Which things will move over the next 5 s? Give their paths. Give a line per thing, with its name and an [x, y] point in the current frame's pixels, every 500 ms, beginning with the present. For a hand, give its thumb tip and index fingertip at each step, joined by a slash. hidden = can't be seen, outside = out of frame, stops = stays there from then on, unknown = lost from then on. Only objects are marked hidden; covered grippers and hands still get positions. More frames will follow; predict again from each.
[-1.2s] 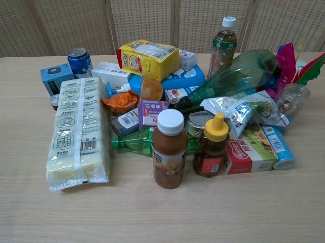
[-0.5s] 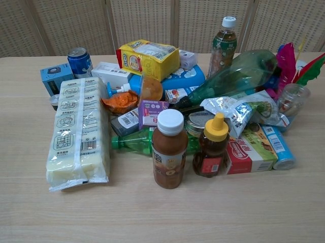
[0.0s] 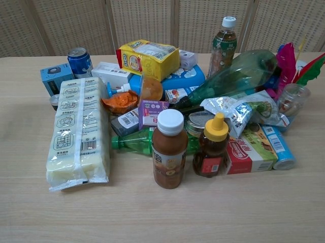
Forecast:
small black jar with silver lid: [58, 102] [58, 102] [58, 103] [51, 111] [30, 134] [25, 140] [25, 140] [25, 140] [25, 140] [24, 141] [19, 138]
left robot hand: outside [22, 113]/[35, 86] [42, 120]/[51, 96] [35, 132]/[47, 105] [7, 149]/[22, 121] [0, 132]/[12, 106] [0, 134]/[10, 109] [7, 144]/[22, 122] [15, 147]/[30, 129] [18, 149]/[29, 134] [15, 145]/[24, 131]

